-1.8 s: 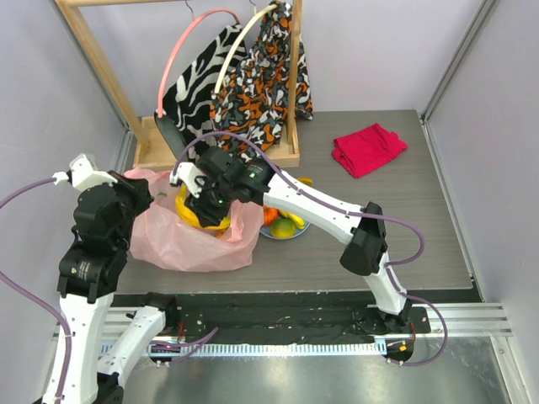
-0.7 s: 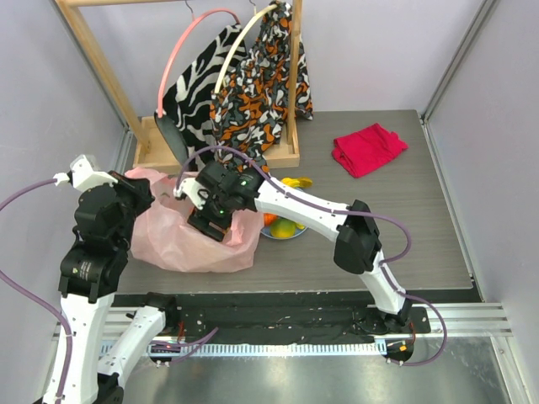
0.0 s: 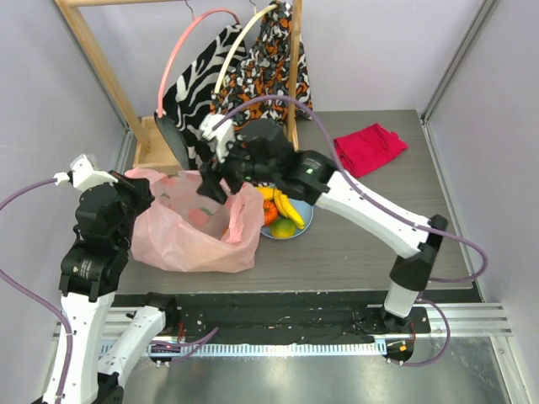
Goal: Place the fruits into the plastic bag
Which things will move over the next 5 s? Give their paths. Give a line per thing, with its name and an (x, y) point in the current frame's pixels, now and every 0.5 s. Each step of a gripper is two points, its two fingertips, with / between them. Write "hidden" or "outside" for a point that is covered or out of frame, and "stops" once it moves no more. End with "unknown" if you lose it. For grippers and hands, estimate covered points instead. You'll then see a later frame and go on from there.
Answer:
yellow banana bunch: (288, 204) (288, 204) (288, 204) (288, 204) (288, 204) (288, 203) (290, 201) (294, 193) (293, 189) (285, 173) (275, 158)
robot's right gripper: (199, 189)/(213, 167) (298, 164)/(316, 159) (292, 196)/(306, 192) (284, 208)/(297, 204) (284, 211)/(295, 207) (285, 210)/(293, 208) (288, 207)/(295, 204) (291, 201)/(298, 198) (291, 197)/(298, 194) (292, 180)/(299, 177) (275, 166)/(282, 163)

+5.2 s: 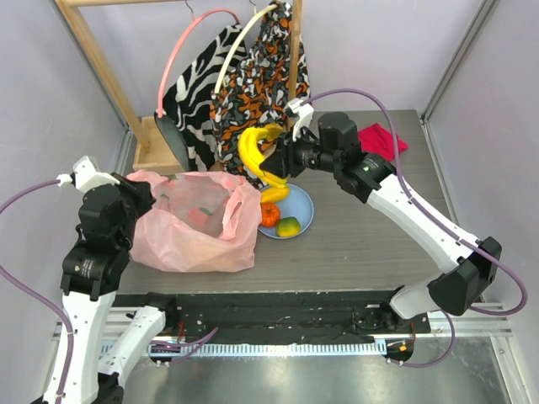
yellow banana bunch: (258, 156) (232, 159) (222, 162) (209, 178) (204, 195) (199, 203) (195, 204) (199, 211) (206, 221) (210, 226) (210, 226)
robot's left gripper: (145, 183)/(146, 182) (146, 183)/(147, 183) (147, 183)/(148, 182) (148, 182)/(148, 181) (150, 181)/(150, 180) (151, 180)/(152, 180) (153, 180)/(154, 180) (156, 180)/(157, 180) stops
robot's right gripper: (261, 165)/(267, 161) (237, 171)/(242, 165) (231, 175)/(236, 169) (218, 191)/(222, 184) (212, 207)/(215, 199) (207, 215)/(210, 208) (198, 213)/(201, 206) (200, 210)/(203, 204) (208, 236)/(211, 230) (208, 233)/(213, 223) (217, 170)/(229, 156)

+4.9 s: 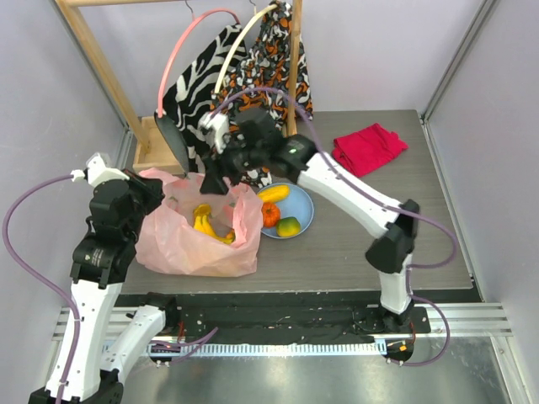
green-yellow mango: (288, 226) (288, 226) (288, 226) (288, 226) (287, 227) (286, 228) (294, 224) (303, 208) (288, 167) (263, 168) (240, 195)
robot's right gripper: (203, 190)/(212, 175) (291, 179)/(308, 173) (288, 215)/(303, 208) (284, 223)/(300, 215) (280, 229)/(297, 219) (278, 232)/(297, 220) (279, 231)/(294, 221) (300, 211)/(318, 203) (280, 169)/(300, 162) (262, 174)/(279, 164) (210, 207)/(222, 191)

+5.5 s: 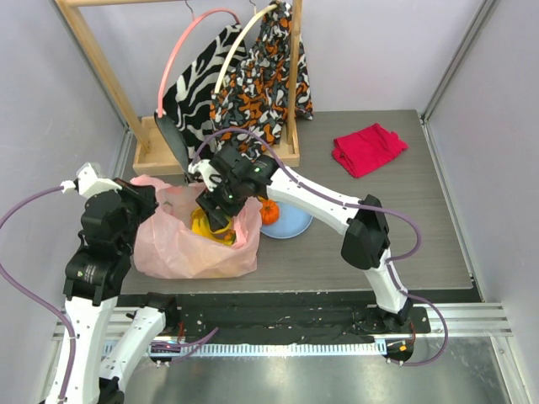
green-yellow mango: (218, 225) (212, 239) (213, 237) (213, 233) (214, 230) stops
robot's right gripper: (214, 229)/(225, 214) (212, 251)/(220, 234) (214, 248)/(222, 230) (209, 250)/(220, 225) (200, 240)/(212, 214) (223, 192)/(242, 171) (275, 187)/(300, 181) (272, 194)/(295, 189) (264, 205)/(285, 200) (258, 214)/(280, 208) (259, 215)/(277, 210)

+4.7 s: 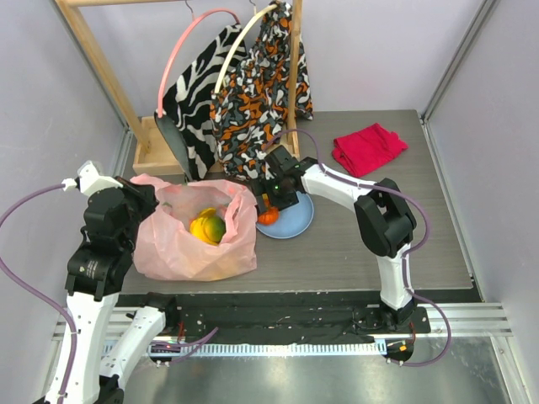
small orange pumpkin: (267, 213) (272, 211) (285, 207) (293, 181) (244, 170) (206, 208) (208, 215) (212, 225) (212, 229) stops
robot's right gripper: (258, 216)/(279, 210) (259, 215)/(278, 210) (278, 210)/(298, 204) (287, 182)/(307, 179) (241, 176)/(257, 165) (208, 218)/(220, 198) (206, 223)/(218, 203) (210, 231)/(220, 211) (209, 235)/(218, 214) (202, 233)/(213, 210) (236, 155)/(257, 137)

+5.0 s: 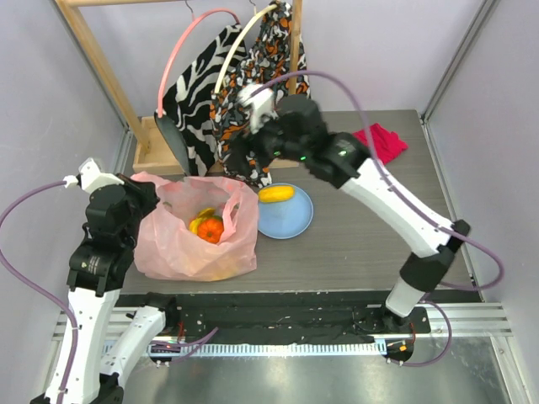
oblong yellow fruit: (275, 194) (275, 194) (275, 194) (275, 195) (275, 195) (281, 191) (259, 150) (207, 223) (209, 229) (206, 239) (206, 240)
robot's right gripper: (228, 161)/(248, 141) (282, 168)/(305, 160) (279, 198)/(294, 182) (272, 204)/(282, 185) (274, 201)/(281, 188) (282, 202)/(290, 190) (260, 149)/(270, 139) (208, 222)/(214, 211) (211, 234)/(218, 219) (202, 213)/(217, 192) (220, 222)/(237, 204)

